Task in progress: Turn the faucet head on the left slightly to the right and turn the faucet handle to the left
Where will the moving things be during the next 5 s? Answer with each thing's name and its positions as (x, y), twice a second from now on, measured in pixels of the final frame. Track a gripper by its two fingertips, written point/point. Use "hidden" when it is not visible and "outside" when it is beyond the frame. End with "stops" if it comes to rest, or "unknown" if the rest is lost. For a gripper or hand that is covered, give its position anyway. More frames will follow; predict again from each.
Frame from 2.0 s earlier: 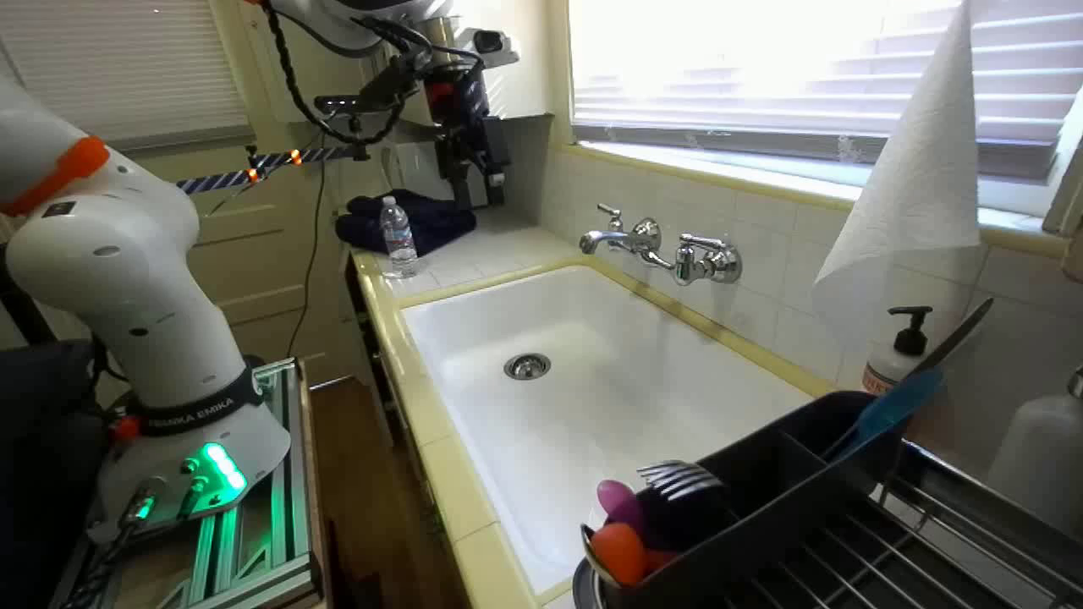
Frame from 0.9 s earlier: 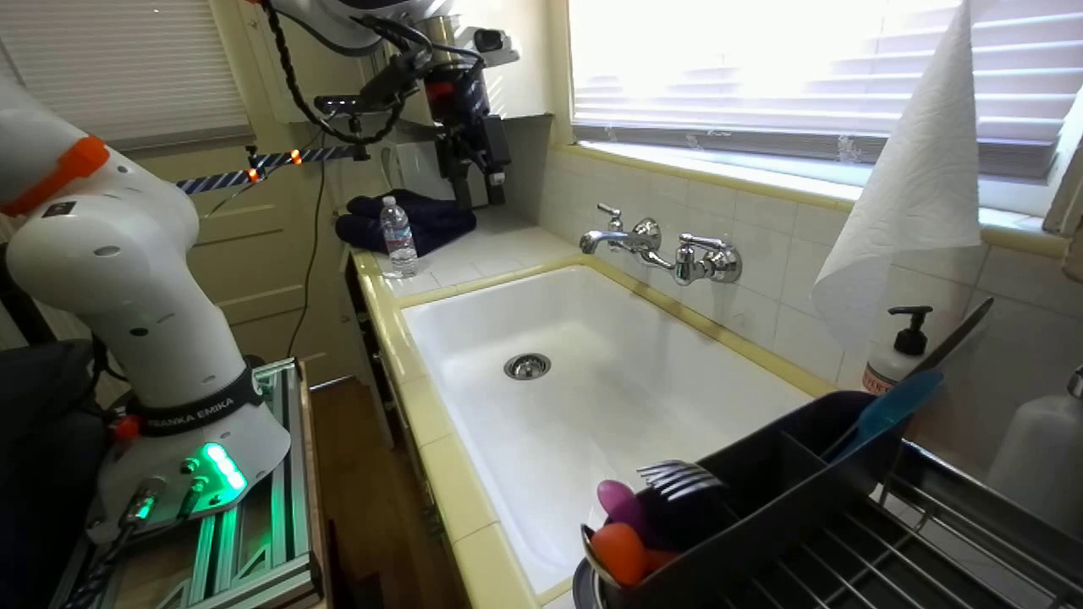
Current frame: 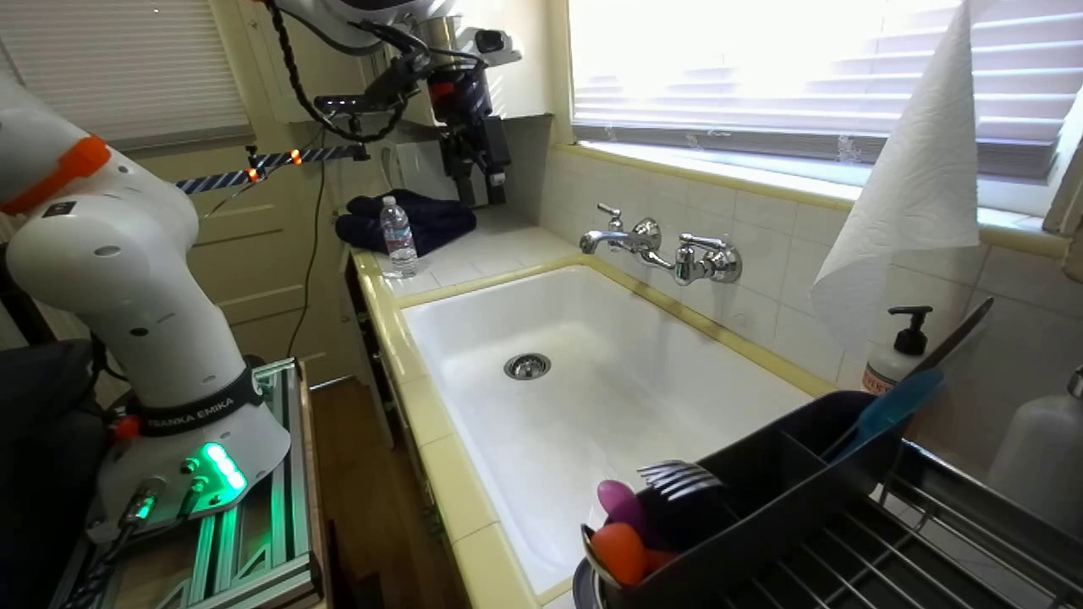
gripper: (499, 205)/(471, 208) (541, 205)/(518, 199) (564, 211)/(543, 202) (565, 208)/(548, 198) (578, 202)/(567, 189) (593, 205)/(584, 188) (600, 209)/(595, 191) (603, 214)/(602, 194) (606, 220)/(607, 207) stops

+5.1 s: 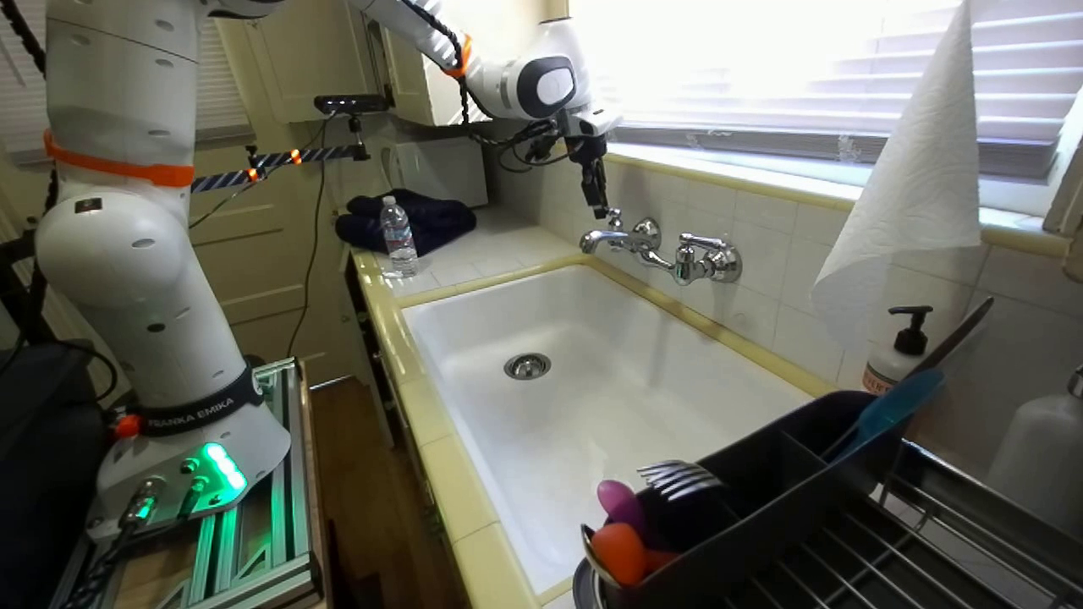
gripper: (602, 218)/(603, 209) (598, 218)/(599, 210) (596, 218)/(596, 211) (594, 221)/(593, 210) (587, 214)/(583, 198) (579, 193)/(574, 178) (584, 181)/(579, 165) (605, 195)/(594, 177) (604, 217)/(587, 200) (607, 233)/(585, 217) (621, 242)/(595, 225)

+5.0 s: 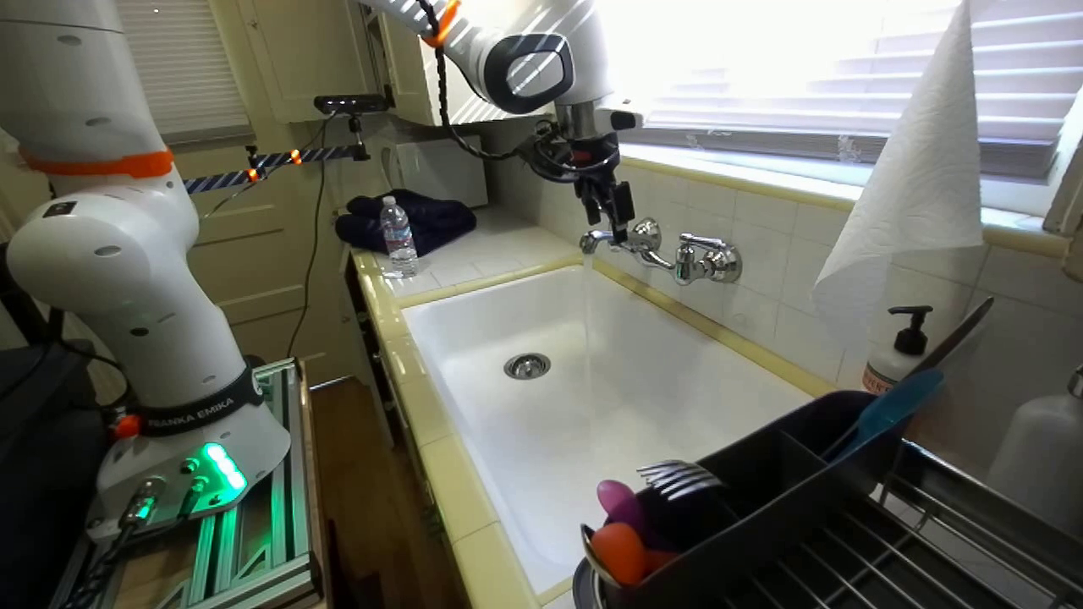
gripper: (621, 242)/(595, 225) (612, 248)/(600, 240) (612, 248)/(602, 242) (610, 248)/(601, 241) (611, 252)/(603, 246) (611, 261)/(605, 255) (615, 259)/(599, 246) (612, 260)/(602, 251) (605, 258)/(605, 258) stops

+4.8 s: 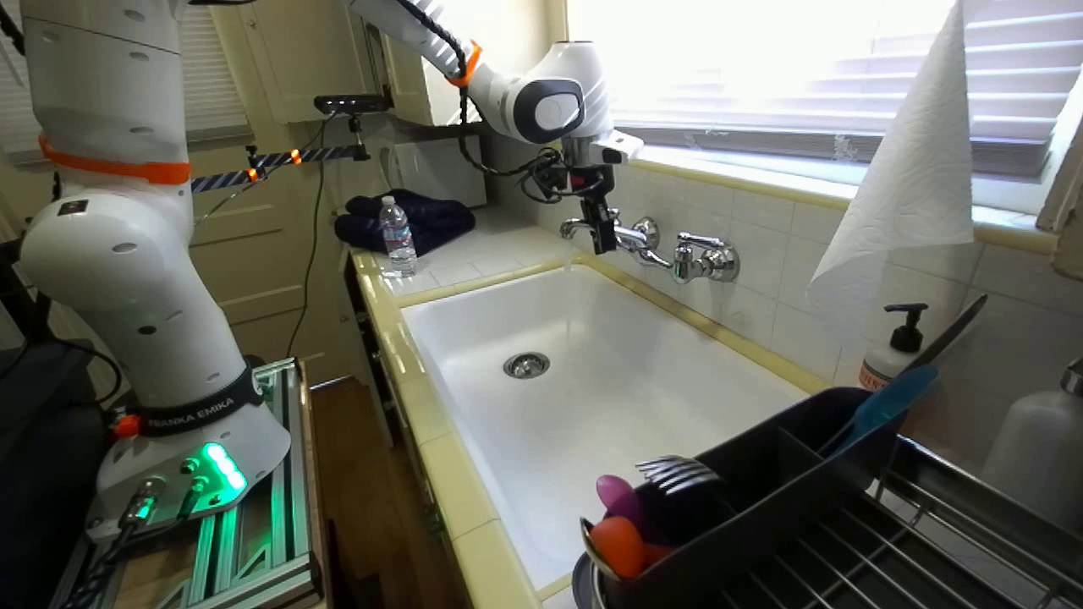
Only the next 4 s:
gripper: (601, 254)/(601, 254) (601, 255)/(597, 250) (603, 253)/(591, 238) (603, 250)/(589, 234) (596, 240)/(583, 226) (579, 185)/(566, 173) (569, 155)/(557, 144) (552, 157)/(544, 149) (545, 156)/(537, 150)

